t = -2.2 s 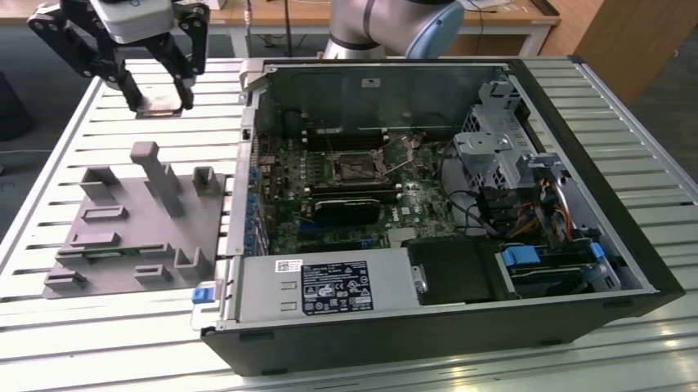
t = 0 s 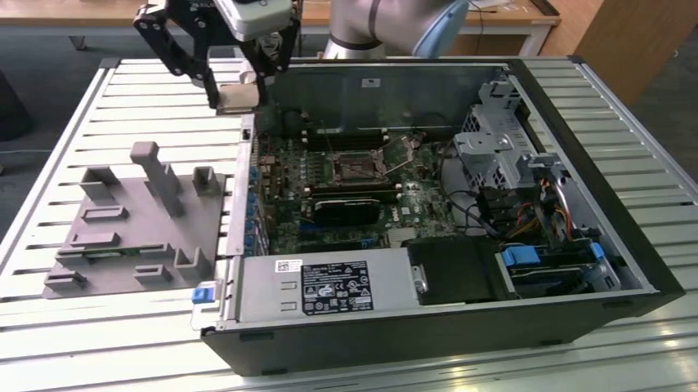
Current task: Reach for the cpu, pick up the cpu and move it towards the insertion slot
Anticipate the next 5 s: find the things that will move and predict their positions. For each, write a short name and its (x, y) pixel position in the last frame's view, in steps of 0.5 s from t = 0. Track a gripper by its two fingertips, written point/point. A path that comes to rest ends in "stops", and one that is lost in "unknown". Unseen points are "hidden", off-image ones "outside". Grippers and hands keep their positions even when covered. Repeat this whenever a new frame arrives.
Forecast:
silver CPU chip: (238, 98) (256, 96) (273, 93) (291, 91) (308, 88) (323, 85) (336, 82) (349, 80) (360, 77) (373, 76) (386, 75)
gripper: (268, 102)/(227, 104) (286, 101)/(246, 102) (304, 99)/(264, 100) (319, 96)/(280, 98) (333, 93)/(294, 94) (346, 90)/(309, 91) (360, 87)/(323, 89) (370, 85)/(334, 86) (380, 82)/(345, 83) (394, 81)/(359, 82) (406, 81)/(371, 82)

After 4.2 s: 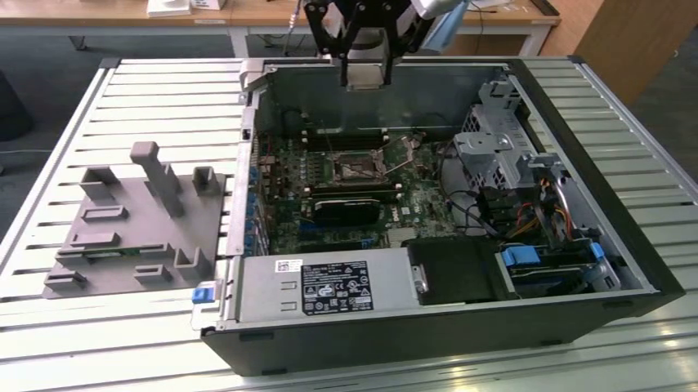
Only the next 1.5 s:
silver CPU chip: (364, 76) (379, 75) (389, 75) (395, 75)
gripper: (385, 81)/(350, 83) (399, 81)/(364, 82) (409, 81)/(375, 82) (414, 81)/(379, 82)

